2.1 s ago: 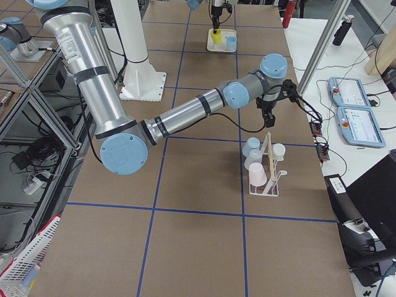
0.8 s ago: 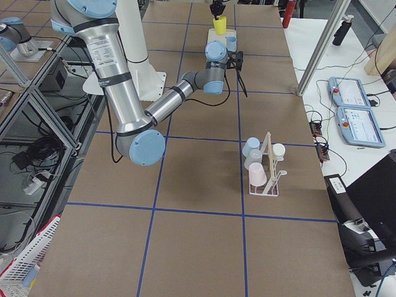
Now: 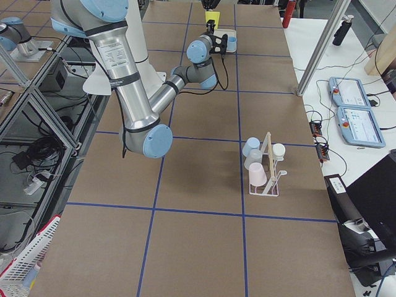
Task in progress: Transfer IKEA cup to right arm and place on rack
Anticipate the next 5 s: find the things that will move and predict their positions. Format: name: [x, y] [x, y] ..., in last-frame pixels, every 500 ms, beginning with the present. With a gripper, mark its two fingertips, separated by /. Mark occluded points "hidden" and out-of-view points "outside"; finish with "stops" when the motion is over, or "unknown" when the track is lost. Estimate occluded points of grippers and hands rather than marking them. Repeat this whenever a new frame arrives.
yellow cup: [212, 20] [218, 17] [224, 15] [225, 11] [225, 7] [222, 5] [221, 5] [220, 6] stops
robot's left gripper: [206, 19]/[207, 18] [211, 17]/[211, 17] [217, 17]/[218, 17] [214, 9]/[215, 9] [217, 3]/[218, 3] outside outside [212, 0]/[213, 0] [210, 0]/[211, 0] stops
robot's right gripper: [214, 26]/[212, 43] [212, 18]/[212, 36] [213, 13]/[212, 31] [214, 11]/[214, 29] [214, 7]/[214, 24] [214, 0]/[214, 18] outside/[216, 16] stops

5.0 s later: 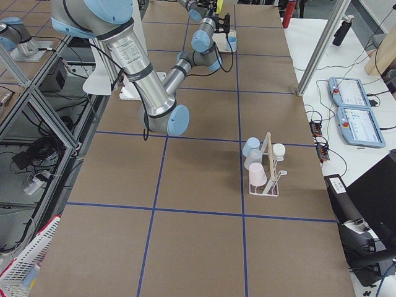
yellow cup: [217, 6] [218, 10] [220, 15] [221, 20] [236, 44] [253, 69] [265, 93] [277, 118] [289, 142] [288, 151] [285, 157]
robot's left gripper: [208, 0]/[209, 1] [207, 1]/[209, 1] outside/[213, 1] [199, 15]/[214, 9] [214, 26]/[225, 19] [227, 28]/[235, 24] [234, 27]/[240, 27] [235, 24]/[240, 27] [233, 22]/[237, 26] stops
robot's right gripper: outside/[217, 13] outside/[217, 11] outside/[217, 11] [221, 14]/[222, 28] [232, 44]/[235, 57] [252, 62]/[257, 74] [267, 79]/[274, 91] [276, 109]/[286, 119] [290, 133]/[300, 144] [287, 144]/[296, 156] [285, 149]/[294, 161]

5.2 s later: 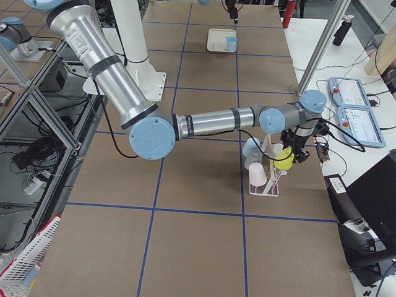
yellow cup: [284, 159] [282, 159] [279, 160] [277, 162] stops
light blue cup: [231, 44] [231, 44] [231, 44] [231, 44] [231, 44] [231, 44] [232, 42] [234, 39] [237, 35] [237, 32] [231, 30]
robot's left gripper: [231, 20]/[234, 24] [230, 20]/[234, 24] [230, 20]/[233, 24] [227, 21]/[230, 26] [227, 26]/[230, 32] [227, 32]/[230, 38] [225, 39]/[227, 43] [227, 40]/[227, 40] [234, 31]/[234, 31] [231, 36]/[232, 36] [222, 39]/[222, 39]
robot's right gripper: [285, 150]/[294, 161] [282, 151]/[291, 162] [279, 152]/[287, 163] [276, 149]/[285, 160] [276, 143]/[288, 157] [278, 140]/[290, 154] [278, 138]/[290, 152] [273, 128]/[284, 143] [251, 109]/[257, 125] [234, 83]/[235, 100] [230, 68]/[229, 86]

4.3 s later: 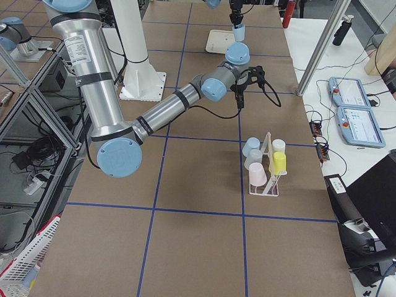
light blue cup: [239, 33] [233, 31] [227, 29] [221, 27] [223, 18] [225, 11] [225, 9] [222, 9] [220, 9] stops
robot's left gripper: [234, 32]/[235, 32] [225, 39]/[226, 39] [216, 39]/[216, 39] [213, 32]/[214, 32] [216, 21]/[217, 21] [218, 11]/[219, 11] [218, 8]/[218, 8] [214, 11]/[215, 11] [212, 11]/[212, 11] stops
robot's right gripper: [238, 91]/[241, 108] [231, 73]/[231, 90] [230, 57]/[228, 76] [224, 36]/[222, 54] [225, 15]/[223, 34] [225, 10]/[223, 28] [224, 5]/[222, 23] [225, 4]/[222, 22] [225, 4]/[223, 22] [224, 4]/[222, 20] [224, 5]/[222, 18]

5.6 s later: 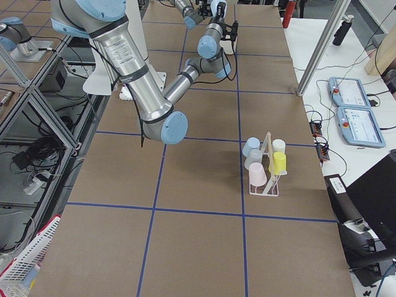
light blue cup: [218, 8] [235, 32] [252, 58] [269, 89] [278, 123] [286, 152] [291, 163] [289, 165] [289, 165] [288, 167] [286, 170]
robot's left gripper: [203, 7]/[219, 7] [208, 11]/[224, 3] [211, 30]/[223, 20] [223, 39]/[232, 33] [234, 34]/[240, 33] [241, 21]/[245, 23] [239, 13]/[242, 19] stops
robot's right gripper: [224, 5]/[223, 18] [238, 16]/[236, 30] [254, 51]/[253, 65] [275, 80]/[275, 95] [282, 117]/[282, 131] [296, 141]/[297, 155] [299, 154]/[301, 167] [297, 157]/[299, 169] [298, 157]/[300, 170] [296, 159]/[298, 171] [293, 162]/[295, 174]

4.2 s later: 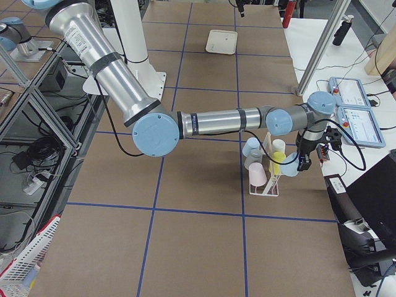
light blue cup: [290, 165] [288, 168] [286, 171] [284, 173] [284, 175] [284, 177] stops
robot's left gripper: [239, 12]/[241, 18] [239, 12]/[241, 18] [239, 12]/[241, 17] [238, 12]/[241, 17] [236, 12]/[238, 17] [232, 6]/[232, 11] outside/[226, 4] outside outside outside outside
robot's right gripper: [297, 158]/[299, 170] [295, 160]/[297, 172] [293, 164]/[295, 175] [290, 165]/[292, 178] [289, 163]/[292, 180] [293, 148]/[296, 166] [273, 143]/[275, 162] [245, 153]/[247, 173] [236, 156]/[238, 176] [233, 150]/[235, 170] [227, 155]/[228, 175]

